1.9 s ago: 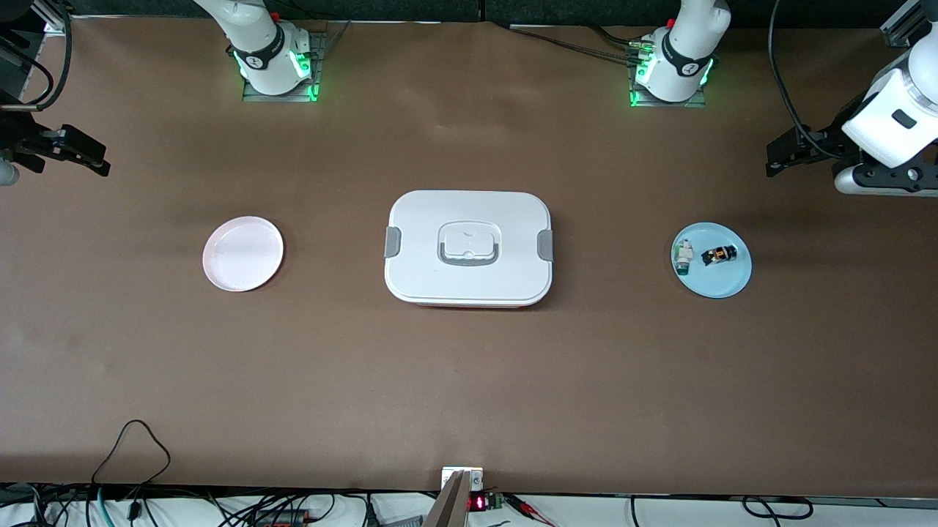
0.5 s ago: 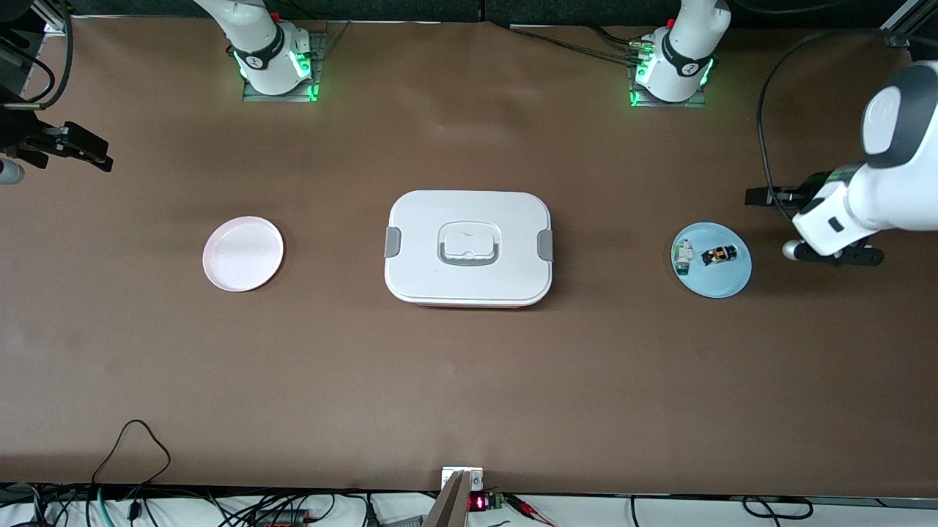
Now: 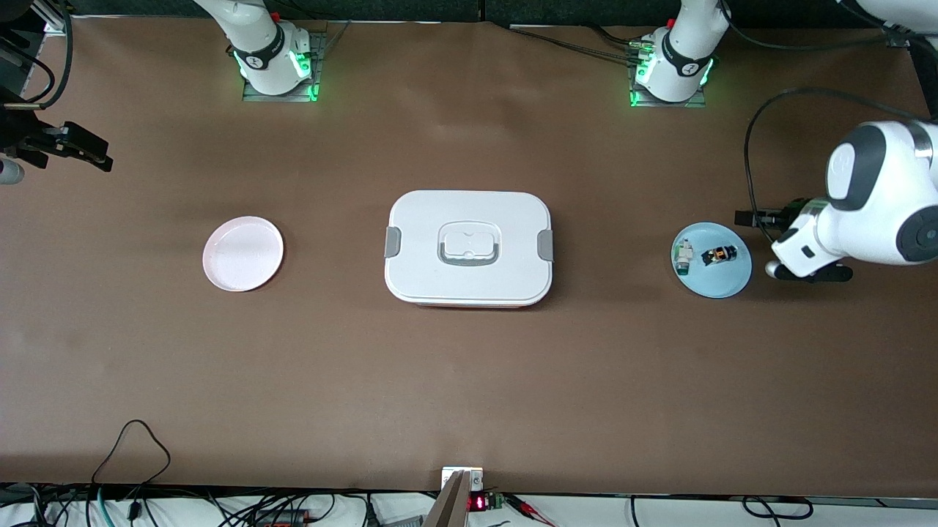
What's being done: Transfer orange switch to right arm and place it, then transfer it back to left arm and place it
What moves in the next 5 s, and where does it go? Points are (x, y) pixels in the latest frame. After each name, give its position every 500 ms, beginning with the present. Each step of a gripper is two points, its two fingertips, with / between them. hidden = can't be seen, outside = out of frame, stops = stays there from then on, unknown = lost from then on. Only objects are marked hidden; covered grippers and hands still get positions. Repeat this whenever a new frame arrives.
orange and black switch: (718, 255) (718, 255) (718, 255) (718, 255) (719, 252) (721, 242) (723, 232) (682, 206) (586, 160) (489, 113) (450, 99)
robot's left gripper: (739, 216)/(784, 217) (735, 247)/(777, 243) (720, 259)/(758, 249) (707, 258)/(743, 249) (703, 256)/(737, 248) (706, 256)/(733, 250) (711, 241)/(741, 240) (684, 206)/(717, 205) (599, 153)/(628, 137) (485, 105)/(510, 71) (440, 127)/(461, 88)
robot's right gripper: (48, 163)/(107, 167) (48, 163)/(107, 166) (48, 163)/(107, 167) (52, 166)/(111, 170) (77, 171)/(131, 166) (150, 182)/(192, 168) (221, 196)/(248, 178) (270, 202)/(284, 183) (305, 204)/(312, 183) (332, 202)/(330, 180) (368, 182)/(360, 155)

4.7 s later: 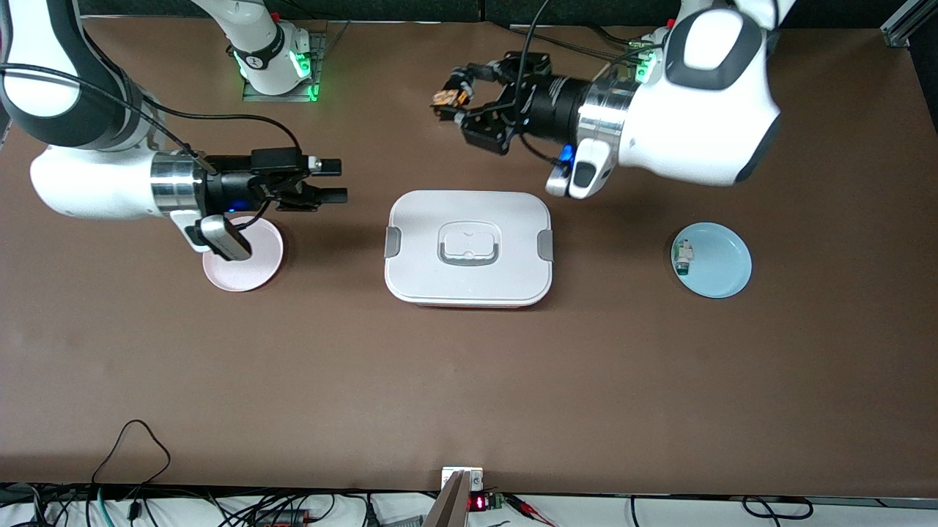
orange and black switch: (451, 95) (448, 102) (446, 109) (449, 111) (450, 111) (450, 113) (451, 113) (451, 114) (451, 116) stops
robot's left gripper: (445, 107)/(469, 71) (441, 126)/(462, 87) (439, 124)/(461, 84) (442, 127)/(463, 87) (443, 128)/(464, 87) (443, 128)/(464, 87) (443, 128)/(464, 87) (444, 130)/(464, 89) (444, 131)/(465, 91) (444, 132)/(465, 91) (451, 144)/(477, 88)
robot's right gripper: (347, 194)/(342, 169) (372, 180)/(364, 151) (387, 158)/(371, 124) (430, 143)/(416, 103) (437, 142)/(425, 104) (456, 134)/(446, 96) (461, 129)/(455, 103) (465, 124)/(461, 103) stops

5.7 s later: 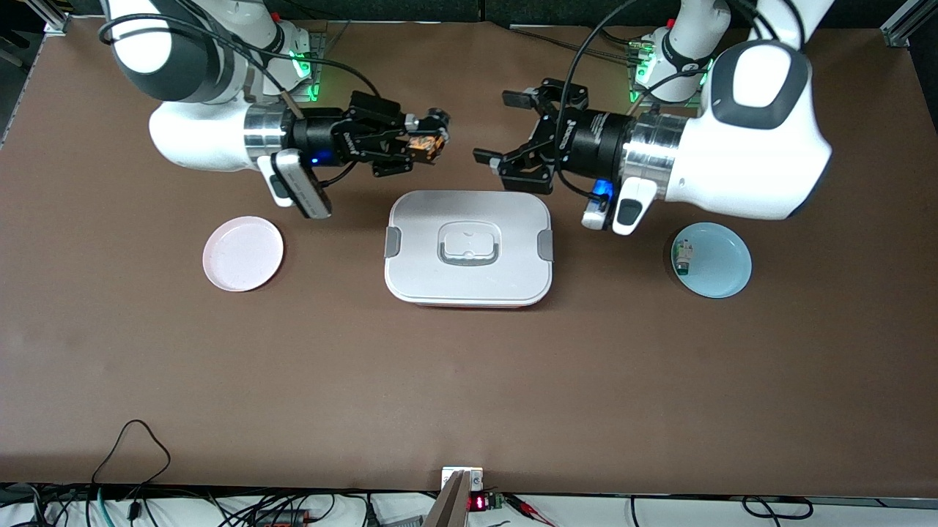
orange and black switch: (427, 136) (387, 170) (316, 210) (257, 231) hidden hidden hidden hidden (240, 253) stops
robot's left gripper: (477, 150)/(504, 99) (515, 127)/(557, 103) (578, 120)/(632, 113) (615, 117)/(671, 113) (672, 127)/(726, 131) (743, 163)/(800, 168) (746, 175)/(804, 180) (735, 174)/(793, 178) (758, 184)/(816, 185) (767, 189)/(824, 184) (764, 189)/(821, 184)
robot's right gripper: (441, 147)/(438, 129) (396, 183)/(400, 166) (318, 223)/(327, 208) (253, 239)/(264, 225) (224, 249)/(231, 234) (231, 254)/(236, 240) (234, 257)/(238, 243) (236, 262)/(241, 248) (230, 269)/(241, 244) (203, 277)/(230, 245) (187, 272)/(229, 250)

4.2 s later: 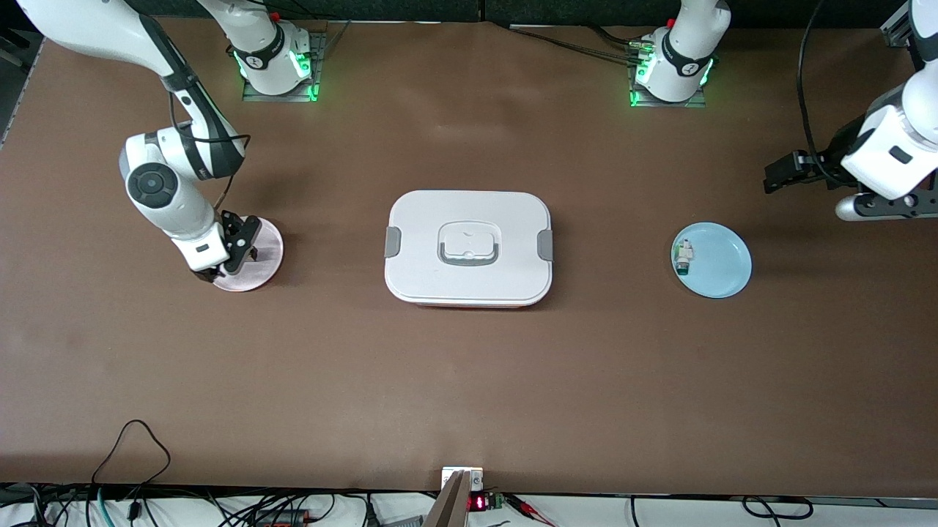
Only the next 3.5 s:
robot's right gripper: (219, 274)/(236, 242) (198, 277)/(231, 246) (187, 260)/(233, 243) (132, 209)/(185, 203) (40, 191)/(101, 199) (22, 184)/(84, 190) (43, 189)/(102, 195) (51, 186)/(109, 191)

